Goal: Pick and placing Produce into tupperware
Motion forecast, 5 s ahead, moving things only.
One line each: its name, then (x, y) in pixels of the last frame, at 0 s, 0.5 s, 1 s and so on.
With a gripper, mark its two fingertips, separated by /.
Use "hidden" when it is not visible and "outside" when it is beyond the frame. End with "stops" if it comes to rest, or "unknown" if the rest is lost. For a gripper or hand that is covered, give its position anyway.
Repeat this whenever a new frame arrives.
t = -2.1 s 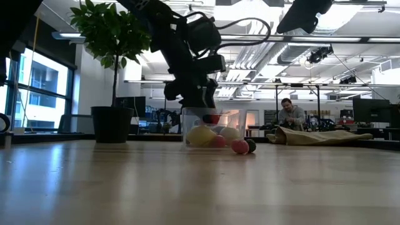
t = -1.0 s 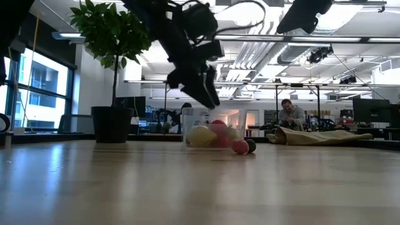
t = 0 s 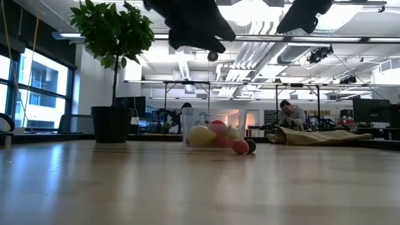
robot's left gripper: (224, 43)/(233, 32) (239, 91)/(258, 83) (234, 115)/(253, 112) (234, 125)/(254, 125) (238, 130)/(256, 129) (240, 140)/(257, 141) (238, 142)/(254, 144) (242, 142)/(251, 142) (243, 141)/(252, 142) (253, 121)/(262, 120) (233, 66)/(241, 66)

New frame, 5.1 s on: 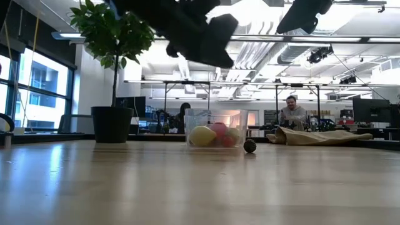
robot's left gripper: (226, 59)/(233, 59) (204, 92)/(207, 92) (208, 109)/(210, 109) (208, 112)/(210, 111) (207, 112)/(210, 111) (218, 84)/(221, 82) (228, 67)/(230, 65) (256, 99)/(261, 98) (257, 116)/(264, 117) (248, 123)/(261, 127) (249, 123)/(262, 126)

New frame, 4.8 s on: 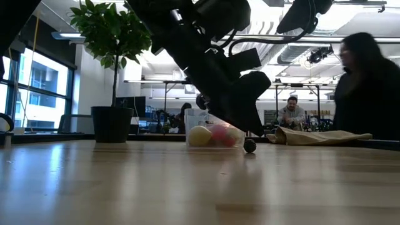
dark blackberry: (249, 146) (249, 146) (249, 146) (251, 146) (252, 146) (254, 146) (255, 147) (255, 147) (257, 145) (269, 109) (238, 46)
robot's left gripper: (249, 123)/(262, 126) (251, 124)/(264, 126) (251, 127)/(263, 128) (253, 142)/(266, 144) (252, 142)/(265, 144) (258, 139)/(266, 140) (256, 141)/(264, 142) (257, 141)/(264, 141) (259, 140)/(265, 140) (271, 106)/(278, 104) (238, 44)/(243, 44)

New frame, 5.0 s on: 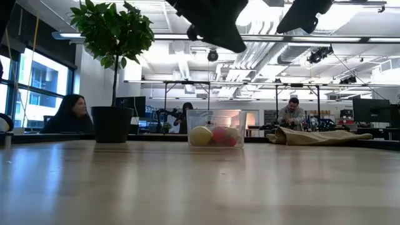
dark blackberry: (238, 46) (224, 88) (219, 112) (221, 126) (223, 132) stops
robot's left gripper: (238, 44)/(243, 44) (222, 89)/(225, 88) (221, 113)/(223, 113) (219, 114)/(223, 113) (226, 98)/(229, 97) (223, 41)/(224, 39) (201, 8)/(201, 7) outside outside outside outside

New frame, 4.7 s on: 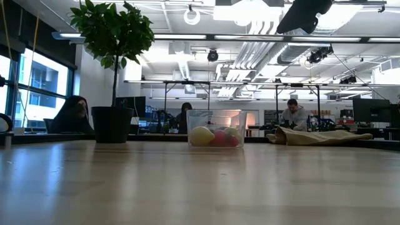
robot's left gripper: outside outside outside (96, 8)/(96, 8) (98, 18)/(98, 18) stops
robot's right gripper: (277, 32)/(277, 33) (277, 32)/(277, 33) (278, 32)/(277, 33) (277, 32)/(277, 33) (272, 30)/(273, 32) outside outside outside outside outside outside

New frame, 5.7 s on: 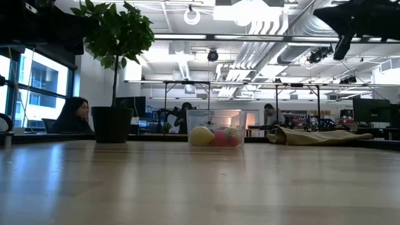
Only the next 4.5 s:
robot's left gripper: (98, 19)/(98, 19) (98, 33)/(98, 33) (95, 54)/(95, 54) stops
robot's right gripper: (313, 11)/(313, 11) (308, 32)/(308, 32) (307, 66)/(307, 66) (307, 74)/(307, 74) stops

